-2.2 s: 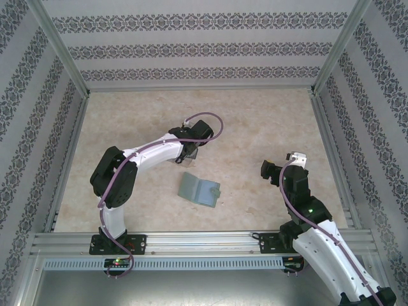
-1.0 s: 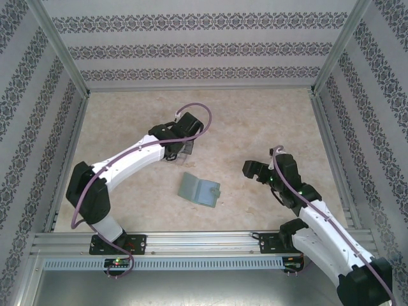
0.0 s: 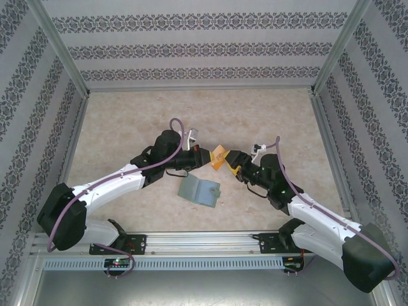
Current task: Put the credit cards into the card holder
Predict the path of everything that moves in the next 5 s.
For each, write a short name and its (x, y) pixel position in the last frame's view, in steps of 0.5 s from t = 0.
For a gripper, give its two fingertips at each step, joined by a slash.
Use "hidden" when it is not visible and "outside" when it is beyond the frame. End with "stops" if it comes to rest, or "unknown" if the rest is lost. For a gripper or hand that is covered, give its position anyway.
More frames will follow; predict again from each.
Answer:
orange credit card: (218, 157) (215, 169) (212, 180) (207, 184) (202, 188) (197, 189) (195, 189) (193, 189) (191, 189) (190, 190) (188, 191)
robot's left gripper: (213, 158)/(213, 158) (213, 157)/(214, 157) (180, 173)/(193, 171) (171, 185)/(175, 185) (172, 189)/(175, 189) stops
robot's right gripper: (224, 155)/(228, 163) (225, 157)/(225, 157) (217, 176)/(217, 177) (205, 186)/(206, 186) (206, 186)/(206, 186) (201, 186)/(202, 186) (199, 185)/(199, 185) (197, 184)/(198, 185) (196, 183)/(199, 185) (196, 187)/(200, 189) (198, 190)/(200, 191)

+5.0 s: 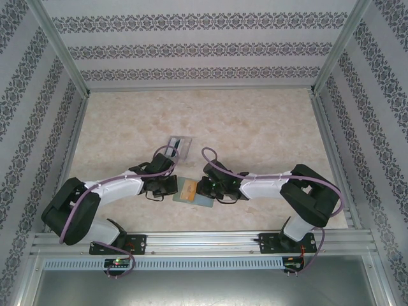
robot's left gripper: (175, 190)/(175, 190) (172, 191)/(172, 191) (172, 192)/(173, 192) (173, 192)/(173, 192) (174, 192)/(174, 192) (162, 178)/(167, 177) (161, 150)/(180, 149) (165, 138)/(187, 142) (161, 141)/(183, 146) (160, 143)/(180, 148) (157, 140)/(173, 144)
robot's right gripper: (198, 190)/(200, 191) (193, 191)/(199, 192) (190, 192)/(197, 193) (190, 192)/(194, 192) (189, 192)/(191, 192) (195, 183)/(203, 183) (220, 163)/(242, 158) (252, 162)/(275, 164) (250, 166)/(272, 167) stops

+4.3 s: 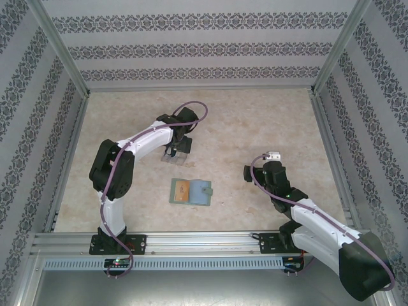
blue credit card: (175, 148) (171, 147) (166, 147) (163, 147) (158, 147) stops
clear plastic card box: (177, 150) (172, 150) (167, 149) (165, 149) (159, 148) stops
robot's left gripper: (161, 143)/(182, 148) (159, 141)/(176, 146) (155, 138)/(167, 142) (159, 140)/(164, 142) (163, 145)/(163, 145) (161, 142)/(161, 142) (164, 140)/(164, 140) (158, 143)/(158, 143) (160, 136)/(160, 136) (160, 141)/(160, 141) (158, 143)/(166, 144)
robot's right gripper: (249, 166)/(271, 167) (249, 166)/(271, 167) (249, 166)/(271, 167) (248, 165)/(270, 166) (248, 166)/(270, 167) (248, 164)/(269, 165) (233, 159)/(252, 160) (228, 157)/(246, 157) (237, 161)/(257, 162) (240, 162)/(259, 162) (242, 166)/(262, 166)

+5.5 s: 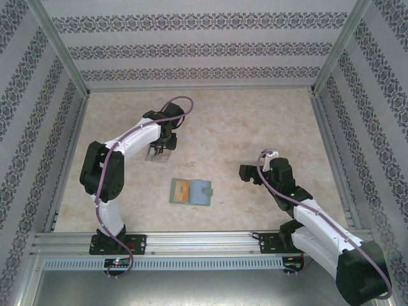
blue credit card: (157, 147) (157, 147) (157, 147) (157, 147) (157, 147) (157, 147) (158, 145) (182, 143) (206, 143) (211, 146) (214, 156)
robot's left gripper: (158, 145)/(168, 146) (162, 145)/(164, 145) (162, 146)/(162, 146) (161, 145)/(163, 145) (161, 146)/(163, 147) (160, 146)/(161, 146) (159, 143)/(159, 143) (167, 136)/(167, 136) (201, 143)/(201, 143) (207, 146)/(207, 146) (202, 150)/(207, 150)
robot's right gripper: (243, 166)/(263, 166) (244, 166)/(264, 166) (244, 165)/(264, 166) (244, 166)/(265, 166) (244, 166)/(265, 166) (245, 166)/(265, 166) (245, 166)/(266, 166) (234, 159)/(250, 158) (213, 153)/(219, 153) (214, 149)/(217, 150) (217, 151)/(217, 151)

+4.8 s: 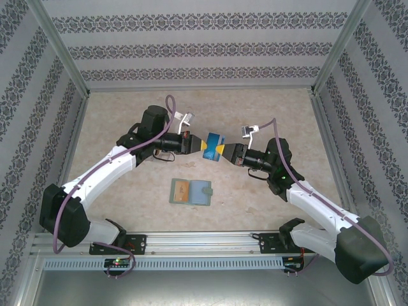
blue credit card: (214, 147) (215, 169) (213, 192) (212, 197) (212, 199) (211, 201) (210, 203) (208, 204) (198, 199) (190, 196) (182, 192)
robot's left gripper: (206, 147)/(206, 147) (188, 165)/(195, 165) (171, 190)/(178, 189) (166, 191)/(173, 190) (166, 191)/(173, 191) (166, 191)/(172, 191) (166, 191)/(172, 191) (167, 192)/(172, 191) (167, 192)/(172, 191) (166, 189)/(171, 189) (163, 185)/(169, 184)
robot's right gripper: (217, 148)/(217, 148) (217, 169)/(218, 170) (216, 192)/(216, 192) (215, 199)/(215, 199) (214, 199)/(214, 200) (214, 201)/(214, 201) (213, 203)/(214, 203) (212, 205)/(212, 205) (200, 199)/(200, 199) (193, 195)/(193, 195) (186, 193)/(186, 193)

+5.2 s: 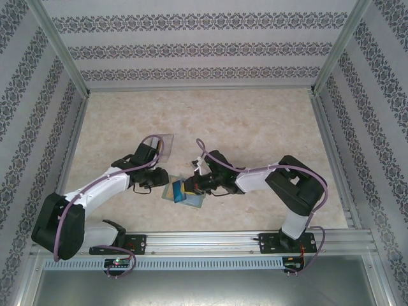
blue credit card: (179, 191) (178, 179) (183, 176) (196, 188) (194, 191) (193, 191) (190, 190) (188, 189) (187, 188) (183, 187) (181, 187)
robot's left gripper: (159, 182)/(166, 181) (144, 174)/(151, 171) (162, 178)/(172, 174) (176, 187)/(178, 186) (184, 182)/(185, 182) (164, 184)/(172, 182) (162, 186)/(168, 185) stops
robot's right gripper: (182, 191)/(182, 191) (164, 181)/(164, 181) (191, 177)/(192, 177) (198, 187)/(199, 187) (197, 191)/(197, 192) (194, 190)/(194, 190) (192, 190)/(192, 190) (191, 189)/(191, 190) (190, 188)/(191, 188) (186, 187)/(187, 187) (184, 187)/(184, 187)

